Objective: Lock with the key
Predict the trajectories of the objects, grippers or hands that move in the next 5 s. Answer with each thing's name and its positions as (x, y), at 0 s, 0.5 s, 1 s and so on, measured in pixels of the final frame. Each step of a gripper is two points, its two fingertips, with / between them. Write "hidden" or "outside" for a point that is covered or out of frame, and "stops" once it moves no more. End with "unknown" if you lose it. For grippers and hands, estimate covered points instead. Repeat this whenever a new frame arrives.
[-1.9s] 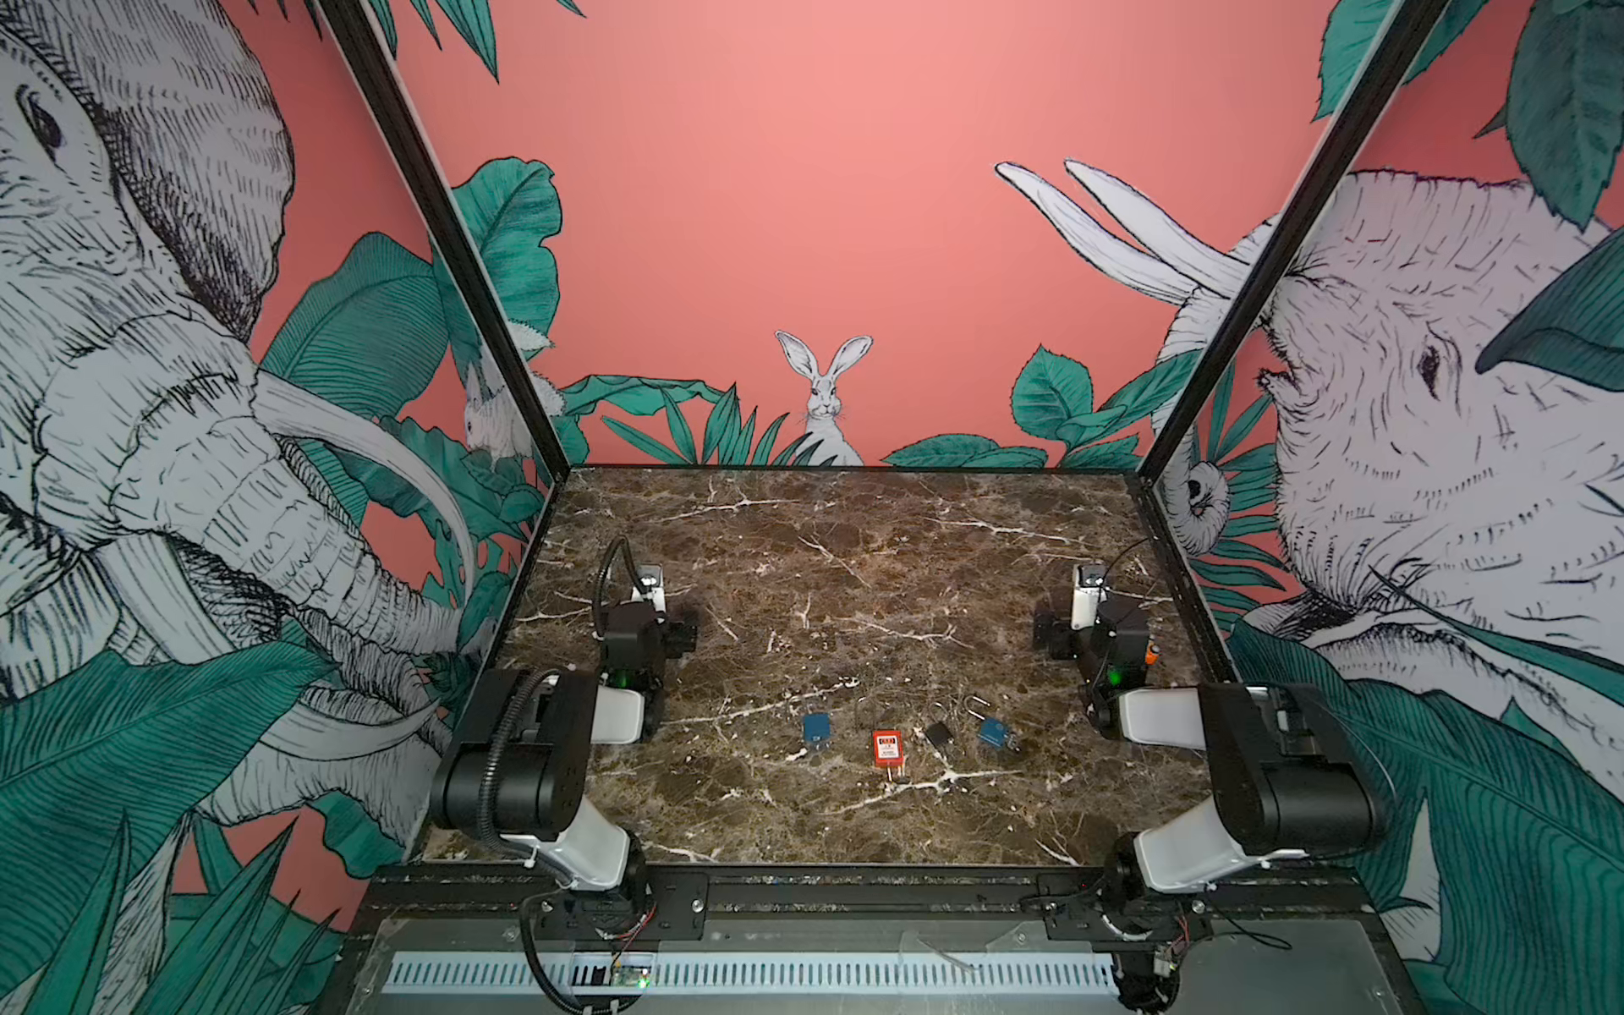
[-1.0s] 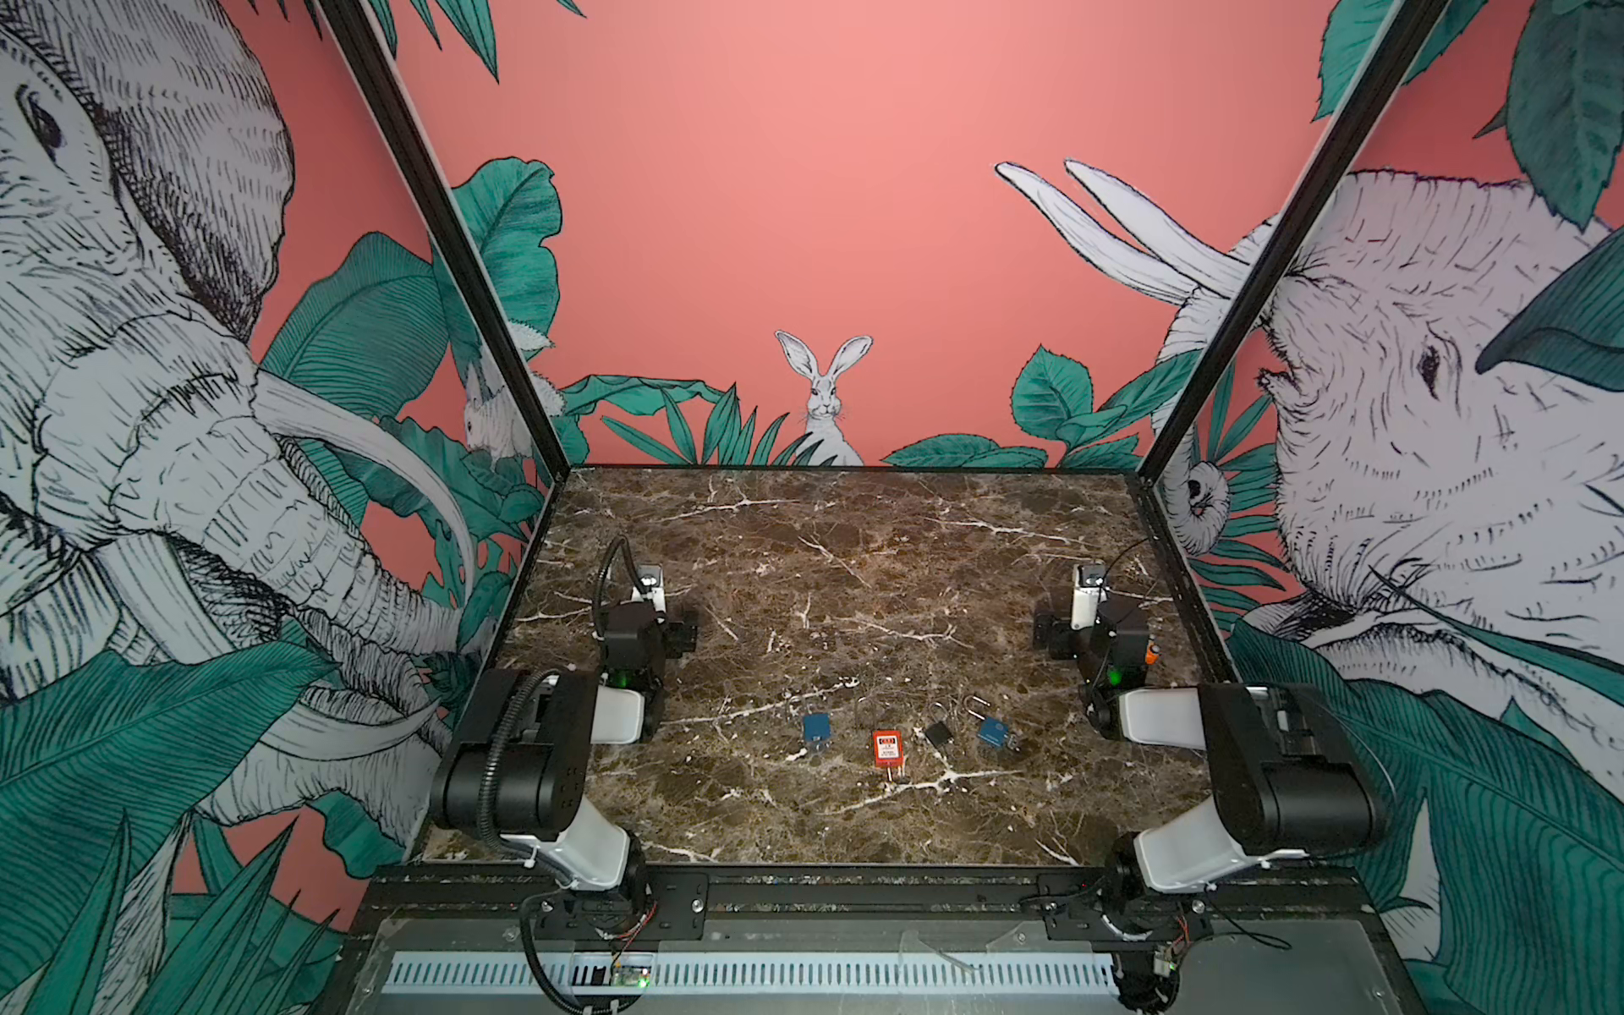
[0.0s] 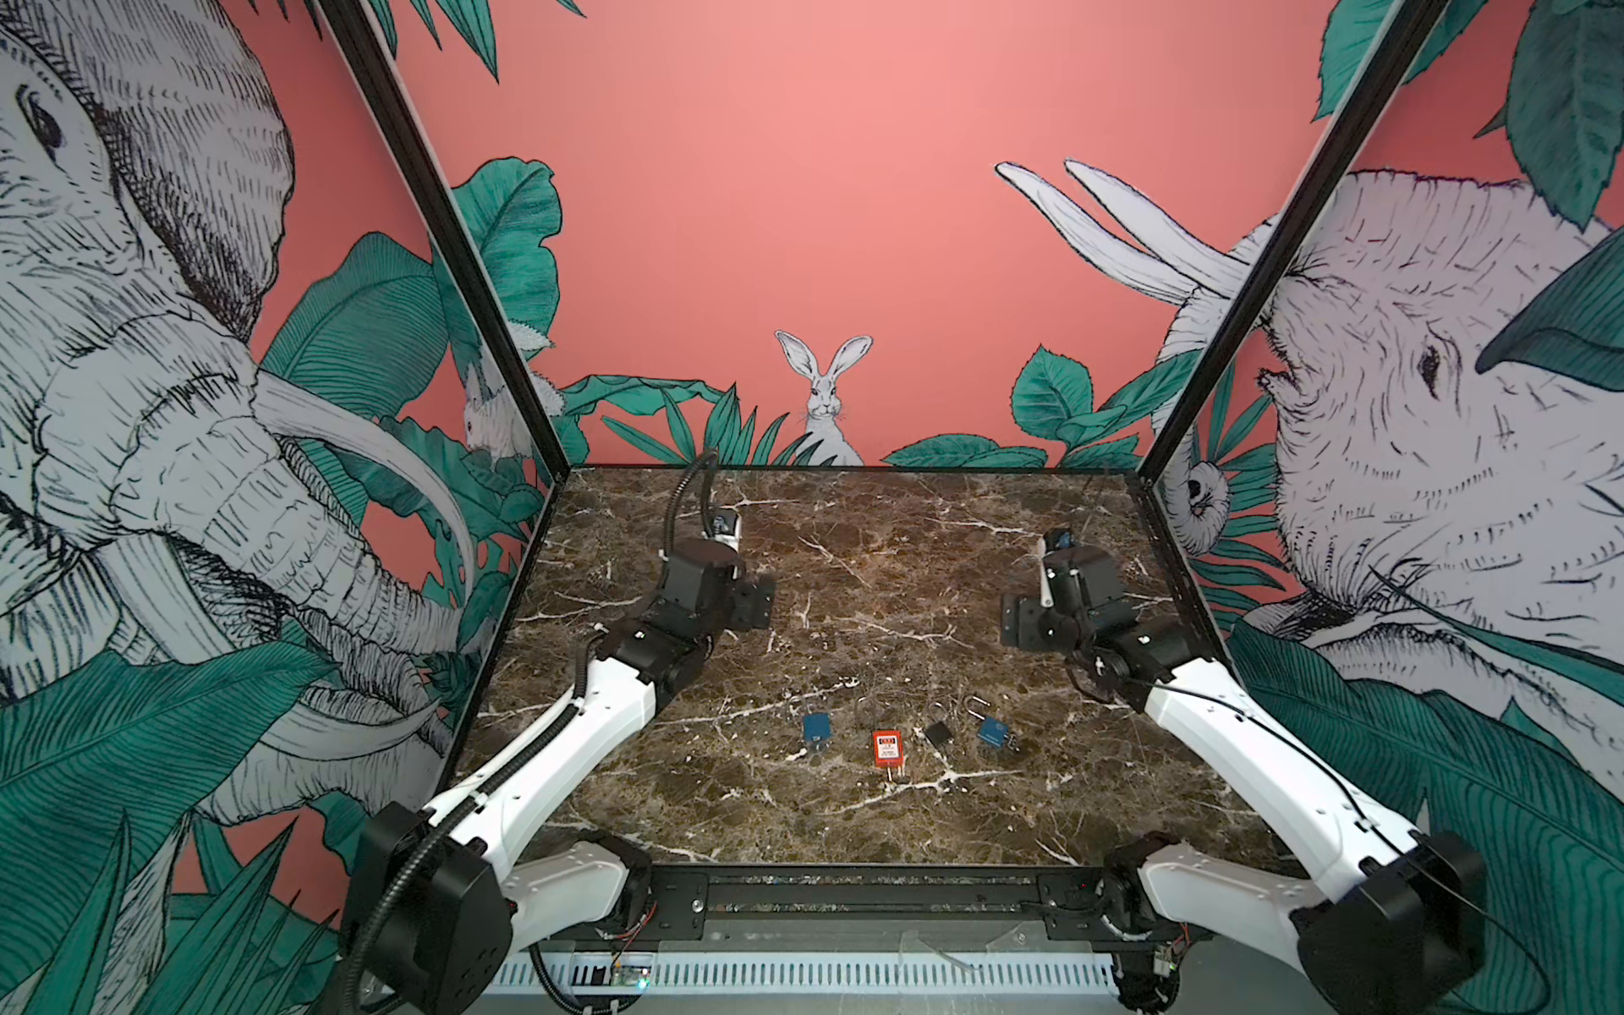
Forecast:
robot's left gripper: (693, 568)/(757, 577) (757, 624)/(814, 631) (771, 633)/(827, 641) (777, 634)/(832, 642) (784, 638)/(838, 647) (788, 637)/(841, 647) (793, 638)/(846, 649) (797, 640)/(848, 650) (849, 642)/(894, 652) (899, 660)/(939, 665) (900, 656)/(940, 659)
robot's right gripper: (1002, 605)/(1060, 607) (992, 730)/(1026, 726) (978, 733)/(1010, 729) (964, 736)/(996, 733) (966, 738)/(995, 736) (965, 737)/(994, 734) (967, 738)/(993, 735) (972, 738)/(993, 735) (947, 704)/(965, 698) (925, 692)/(941, 683) (924, 690)/(940, 681)

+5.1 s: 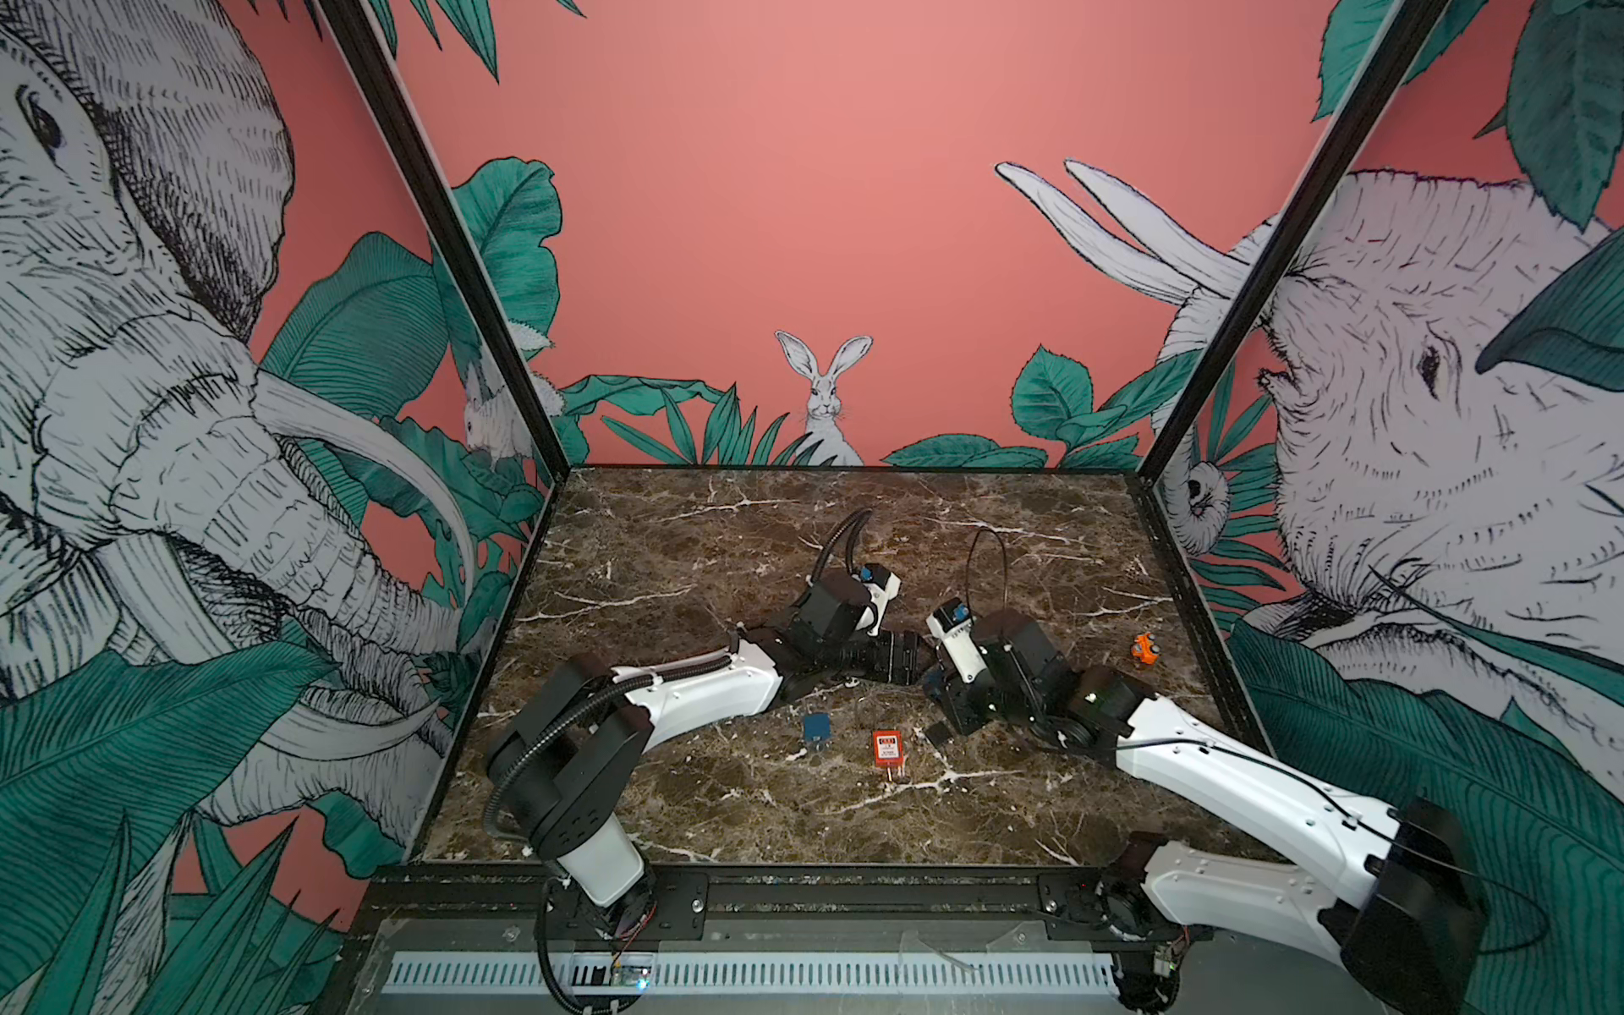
robot's left gripper: (896, 652)/(938, 657) (904, 642)/(945, 651) (919, 652)/(946, 656) (933, 656)/(947, 659) (944, 658)/(946, 659) (911, 634)/(912, 633) (931, 570)/(932, 569) (936, 573)/(936, 571) (942, 570)/(943, 568) (943, 571)/(944, 569) (910, 570)/(930, 543)
robot's right gripper: (924, 690)/(940, 681) (921, 694)/(937, 684) (916, 699)/(932, 690) (914, 700)/(930, 690) (913, 693)/(928, 684) (921, 629)/(953, 617) (940, 597)/(959, 579) (942, 600)/(958, 584) (937, 609)/(949, 598) (939, 607)/(941, 605) (946, 615)/(949, 613)

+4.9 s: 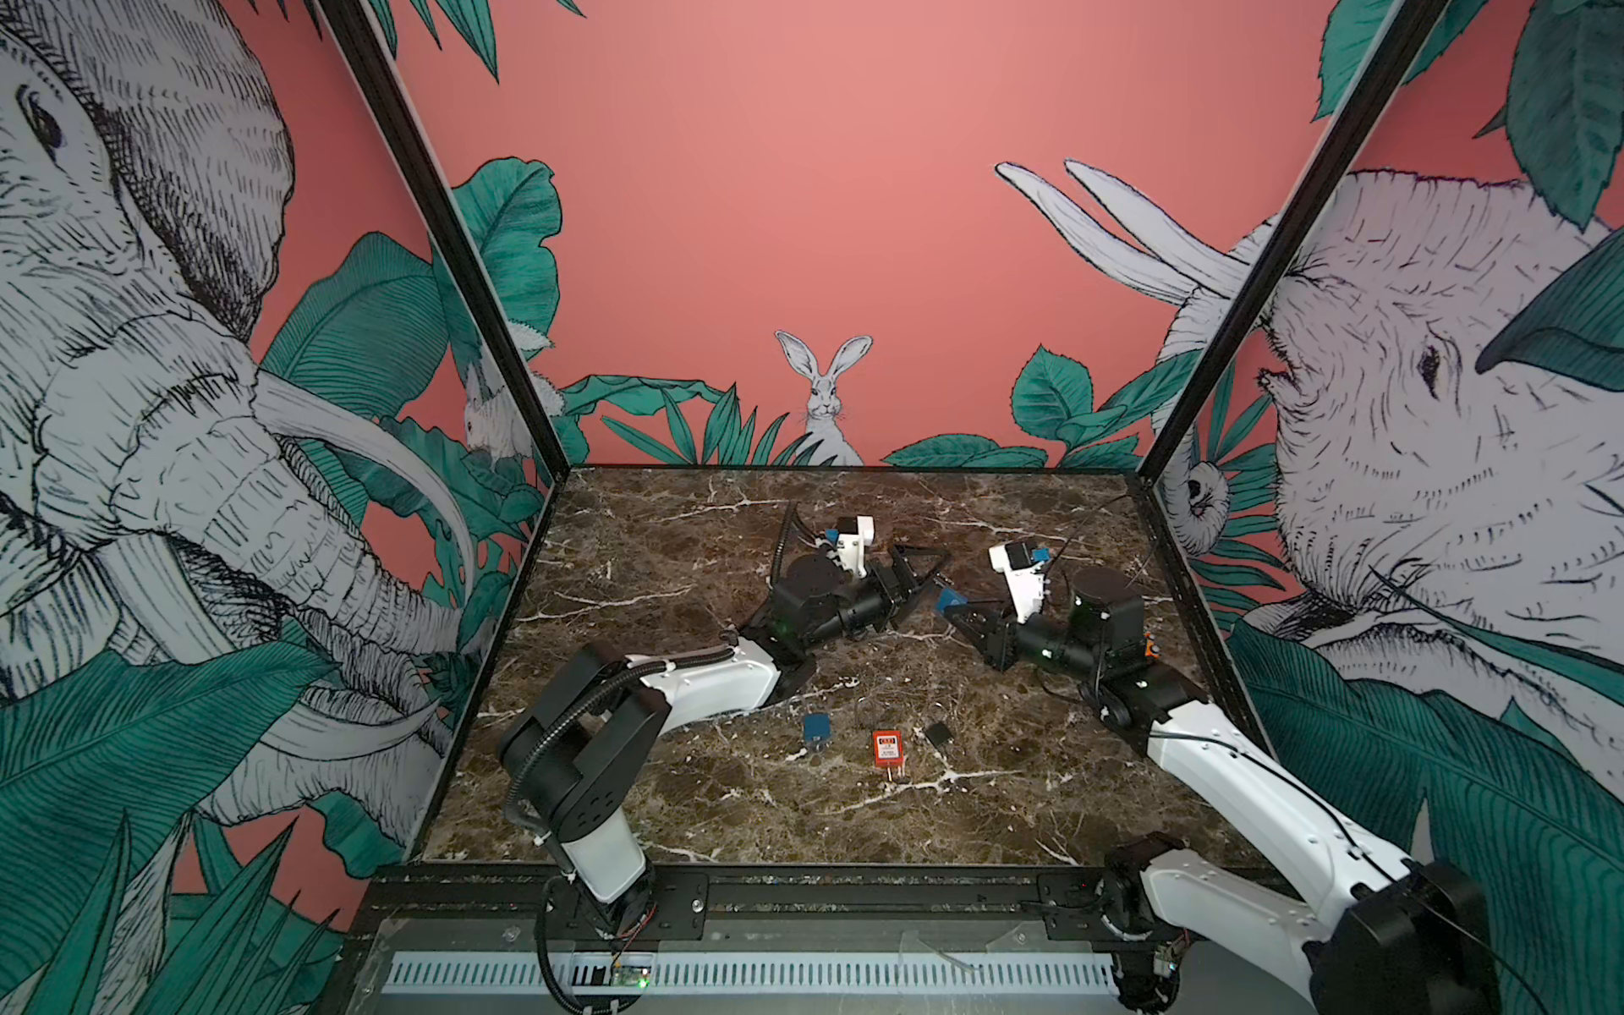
blue padlock: (946, 599) (949, 626) (949, 625) (951, 626) (956, 631) (959, 637) (959, 642) (961, 636) (962, 629) (966, 620) (962, 615)
robot's left gripper: (930, 581)/(946, 551) (889, 536)/(923, 543) (933, 580)/(949, 598) (942, 589)/(954, 603) (951, 611)/(958, 620) (944, 620)/(949, 626) (943, 626)/(945, 628) (943, 625)/(944, 626) (946, 618)/(947, 619) (953, 610)/(954, 611) (955, 607)/(956, 608)
robot's right gripper: (944, 613)/(948, 610) (952, 651)/(954, 651) (950, 643)/(951, 644) (956, 632)/(957, 634) (960, 640)/(961, 641) (964, 649)/(965, 649) (966, 652)/(967, 652) (968, 649)/(969, 649) (969, 642)/(970, 642) (970, 629)/(970, 629) (964, 624)/(964, 624)

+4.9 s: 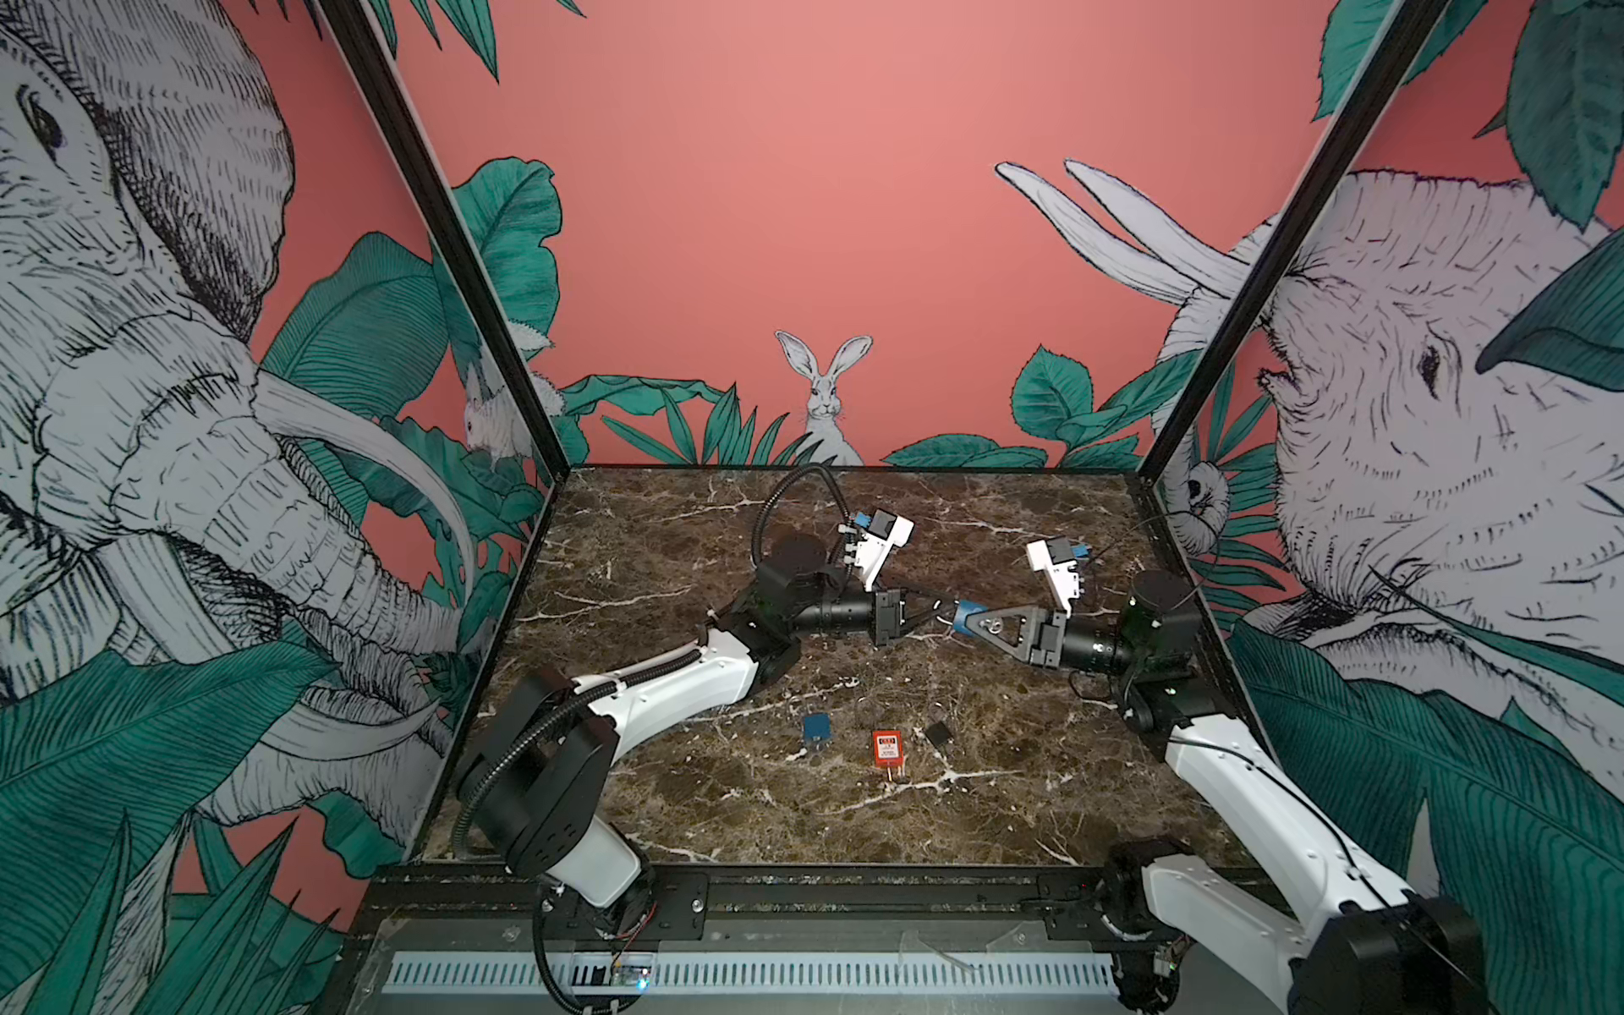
blue padlock: (962, 614) (963, 618) (964, 621) (964, 624) (964, 627) (960, 627) (954, 622) (952, 620) (940, 609) (948, 632) (986, 690)
robot's left gripper: (956, 608)/(957, 609) (948, 623)/(959, 639) (958, 631)/(963, 639) (959, 631)/(962, 637) (960, 631)/(961, 634) (955, 624)/(957, 627) (948, 617)/(950, 619) (947, 617)/(948, 618) (912, 586)/(913, 587) (940, 611)/(944, 613) (985, 685)/(989, 687)
robot's right gripper: (963, 625)/(963, 624) (966, 629)/(966, 628) (967, 635)/(968, 634) (967, 637)/(967, 636) (964, 639)/(964, 638) (966, 636)/(967, 634) (976, 628)/(978, 626) (977, 628)/(977, 628) (984, 624)/(984, 624) (1029, 653)/(1030, 653) (1027, 686)/(1027, 686)

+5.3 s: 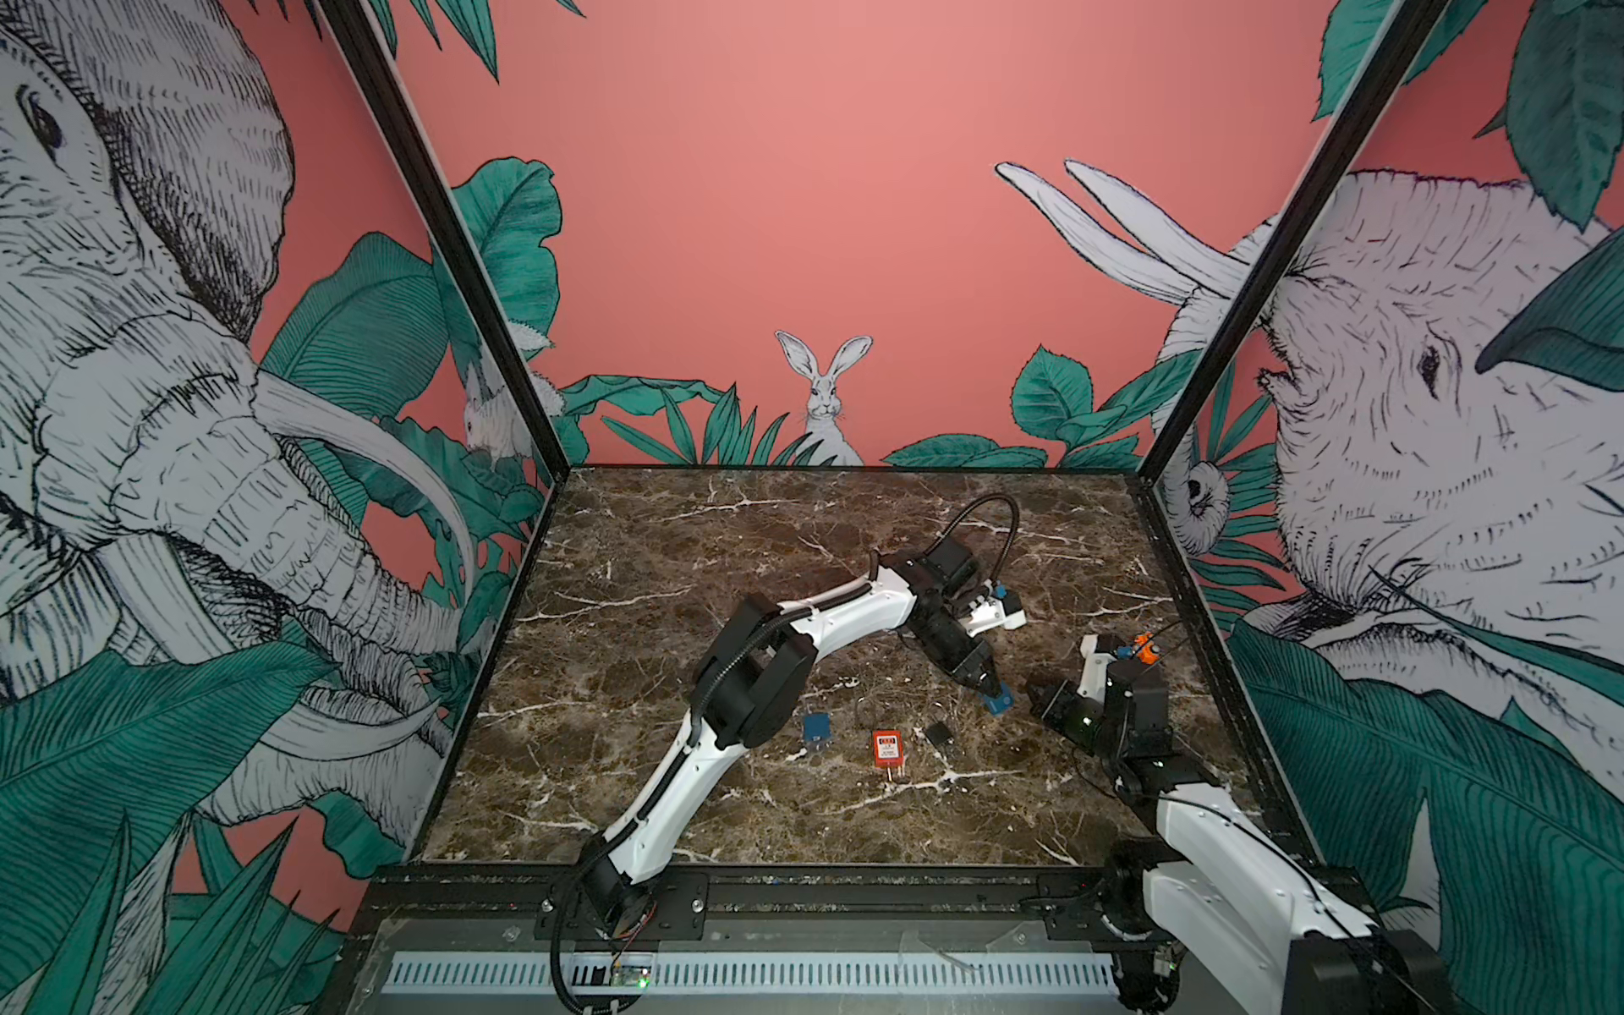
robot's left gripper: (997, 693)/(1001, 696) (997, 713)/(1001, 716) (997, 699)/(1006, 706) (993, 680)/(1013, 696) (954, 606)/(994, 641) (884, 609)/(935, 631) (852, 617)/(902, 634) (855, 622)/(903, 639) stops
robot's right gripper: (1026, 683)/(1026, 683) (1023, 698)/(1023, 698) (1023, 698)/(1023, 698) (1022, 697)/(1030, 704) (1028, 670)/(1037, 675) (953, 693)/(969, 691) (933, 701)/(956, 697) (929, 719)/(955, 712) (928, 736)/(952, 728) stops

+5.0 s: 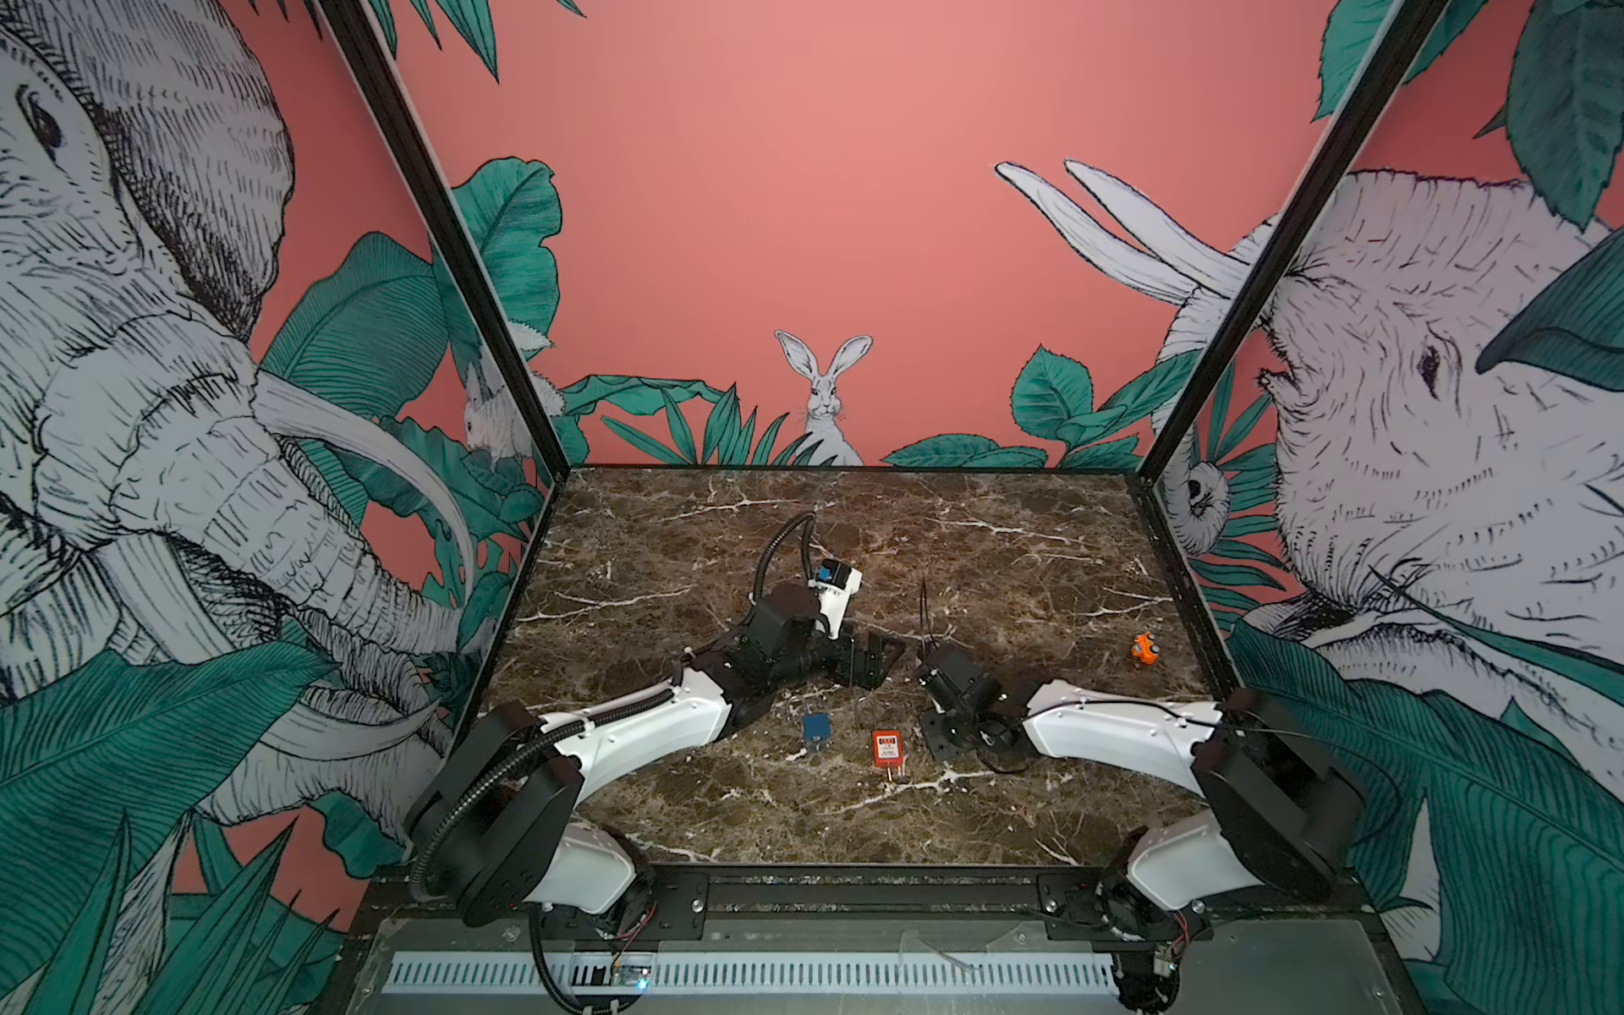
small black padlock: hidden hidden hidden hidden hidden hidden hidden (934, 678) (962, 614) (974, 603) (974, 599)
robot's left gripper: (855, 631)/(903, 646) (847, 629)/(896, 642) (849, 641)/(894, 650) (877, 659)/(914, 661) (917, 667)/(947, 670) (931, 680)/(947, 681) (948, 680)/(949, 680) (939, 670)/(940, 670) (962, 576)/(963, 575) (974, 573)/(975, 572) (980, 577)/(980, 576)
robot's right gripper: (927, 733)/(944, 728) (931, 734)/(946, 728) (929, 725)/(943, 719) (924, 712)/(937, 704) (922, 712)/(935, 704) (921, 711)/(934, 704) (918, 709)/(930, 701) (932, 679)/(952, 670) (983, 636)/(998, 624) (974, 623)/(990, 610) (971, 613)/(983, 604)

